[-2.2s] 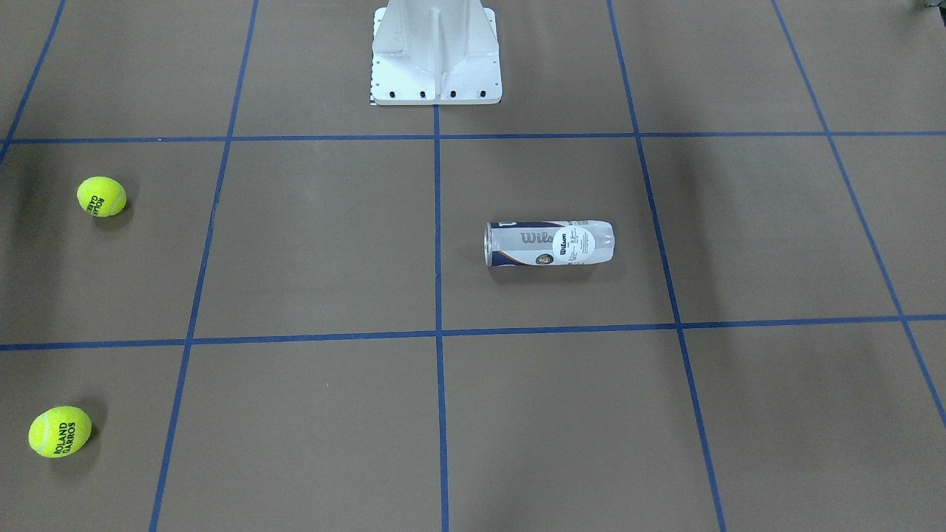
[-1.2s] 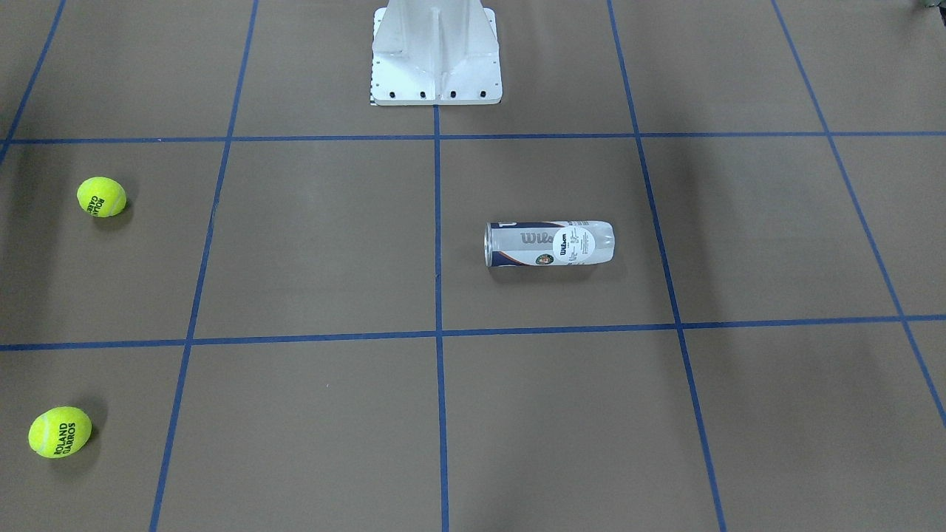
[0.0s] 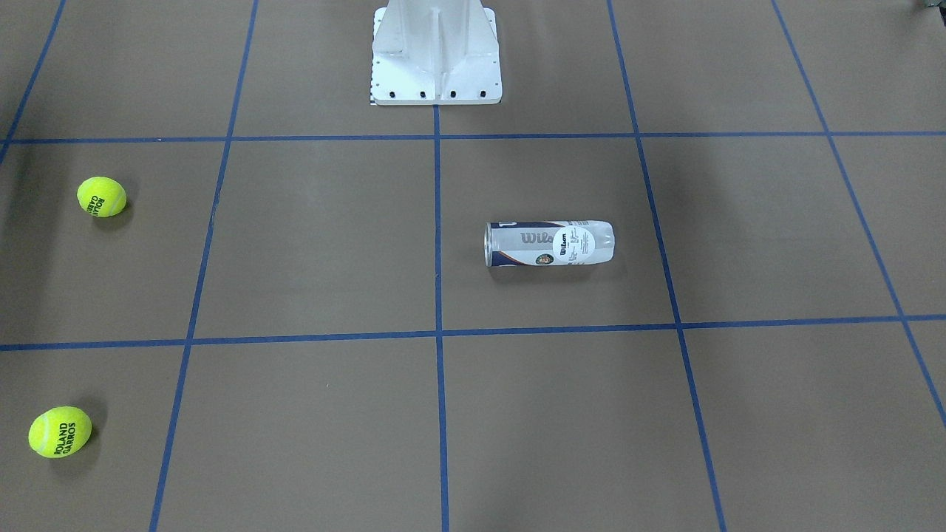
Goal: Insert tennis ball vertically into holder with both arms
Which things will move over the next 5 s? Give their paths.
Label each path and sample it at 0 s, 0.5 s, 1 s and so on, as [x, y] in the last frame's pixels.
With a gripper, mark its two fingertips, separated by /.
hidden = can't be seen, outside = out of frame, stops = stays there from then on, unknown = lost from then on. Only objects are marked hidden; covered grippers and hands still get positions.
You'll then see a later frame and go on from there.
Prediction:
robot's left gripper: outside outside/[913, 247] [810, 313]/[750, 258] [644, 292]/[612, 235] [570, 264]/[554, 210] [528, 250]/[518, 199] [504, 242]/[499, 196] [496, 241]/[493, 196] [494, 255]/[490, 210] [495, 262]/[491, 218] [492, 268]/[488, 224]

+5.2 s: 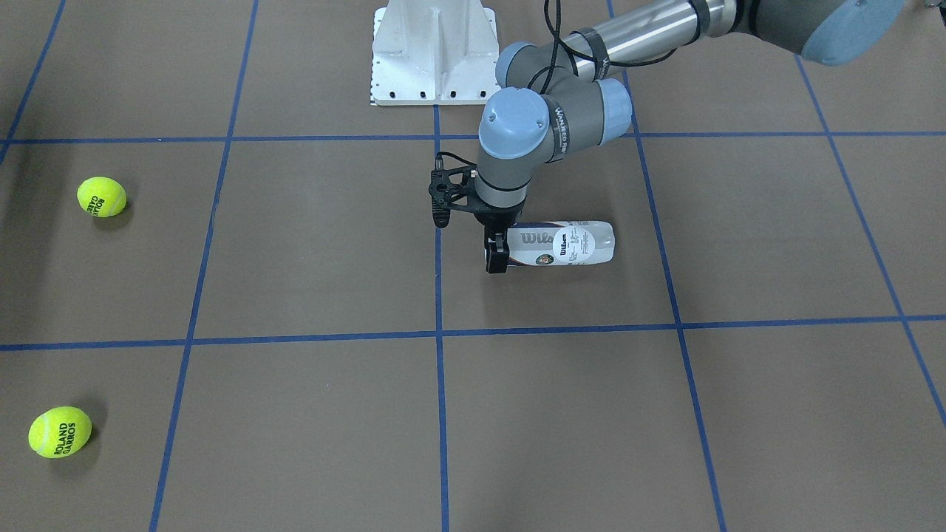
Wilson tennis ball can: [550, 244] [551, 246] [552, 247] [541, 243] [511, 231] [449, 219] [408, 210] [367, 201] [392, 213] [429, 228] [430, 229]
robot's left gripper: [492, 269]/[489, 226] [494, 270]/[490, 226] [496, 272]/[492, 234] [489, 267]/[486, 231] [453, 245]/[451, 209] [401, 228]/[392, 189] [368, 211]/[352, 166] [352, 193]/[332, 144] [398, 211]/[378, 165] [432, 225]/[411, 181] [430, 226]/[410, 184]

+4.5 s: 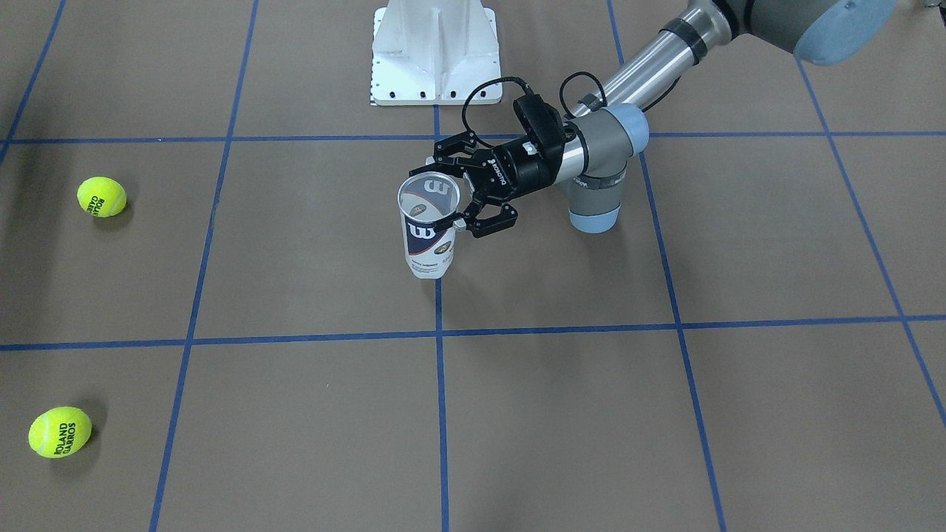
robot's right gripper: outside outside outside outside outside outside [39, 200]/outside [95, 194]/[43, 192] [107, 193]/[55, 193] [116, 196]/[67, 197] [120, 197]/[83, 199]

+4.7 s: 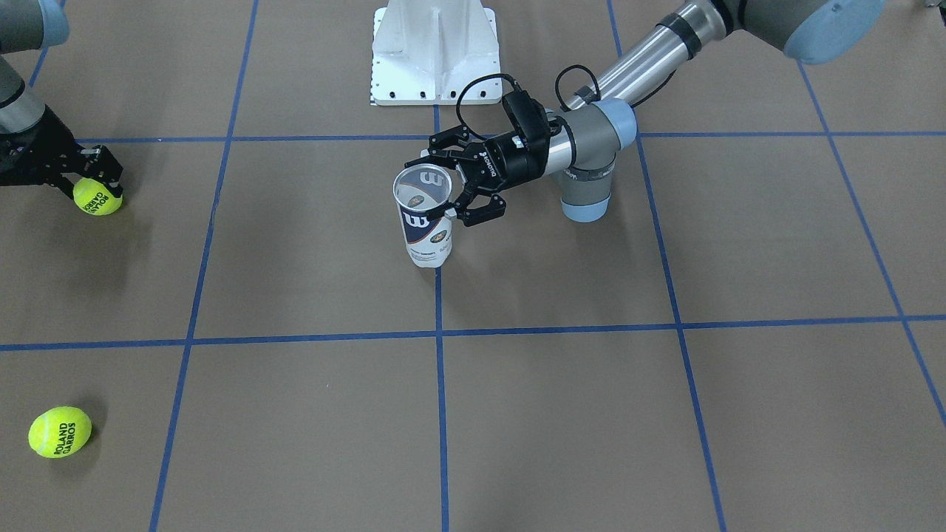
yellow tennis ball: [98, 195] [140, 199] [183, 202] [228, 203] [294, 186] [360, 168] [396, 164] [407, 171] [418, 179] stops
robot's right gripper: [118, 197]/[78, 199] [126, 198]/[91, 200] [170, 220]/[132, 221] [257, 200]/[211, 199] [334, 170]/[287, 169] [399, 162]/[352, 160] [433, 166]/[387, 161] [440, 162]/[394, 156] [447, 148]/[384, 140] stops

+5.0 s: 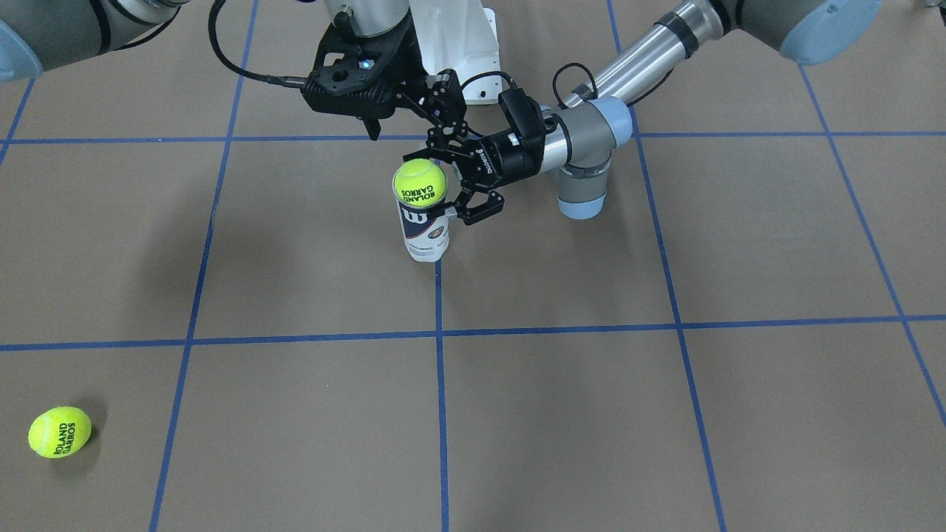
robot's left gripper: [425, 212]/[404, 165] [424, 208]/[403, 158] [423, 200]/[401, 148] [419, 187]/[396, 133] [445, 200]/[420, 146] [499, 210]/[470, 158] [508, 225]/[481, 176] [485, 225]/[463, 177] [476, 224]/[458, 176] [466, 222]/[450, 174] [465, 222]/[448, 174]
robot's right gripper: [445, 145]/[381, 138] [445, 144]/[381, 136] [445, 143]/[381, 136] [442, 138]/[377, 132] [402, 134]/[332, 128] [300, 145]/[226, 144] [190, 173]/[110, 179] [108, 192]/[22, 202] [62, 215]/outside [4, 303]/outside outside

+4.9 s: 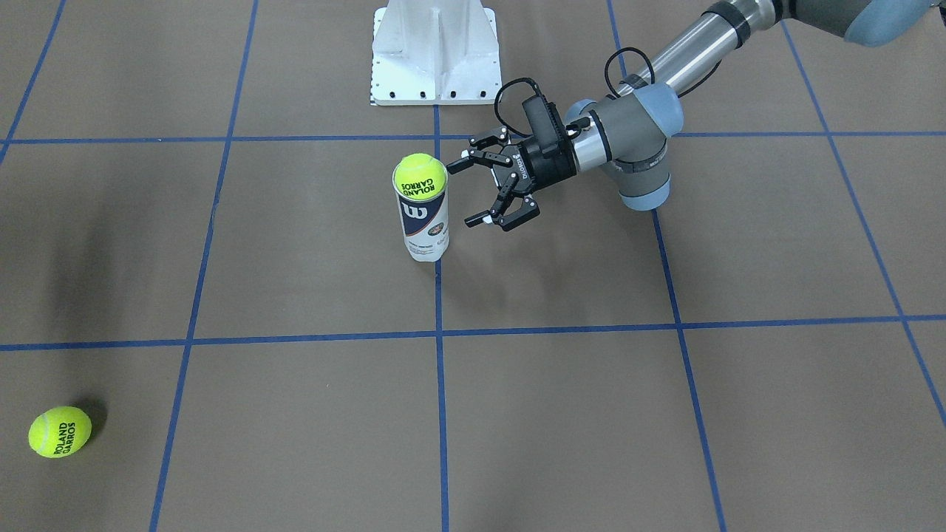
yellow tennis ball: [61, 432] [61, 432] [61, 432] [61, 432] [61, 432] [65, 429] [78, 422] [94, 406] [153, 304] [243, 233] [334, 163]
robot's right gripper: outside outside [8, 420]/outside [66, 428]/outside [87, 425]/[21, 431] [85, 426]/[27, 431] [79, 431]/[31, 436] [120, 401]/[73, 404] [185, 298]/[136, 298] [311, 194]/[265, 192] [386, 141]/[340, 137]

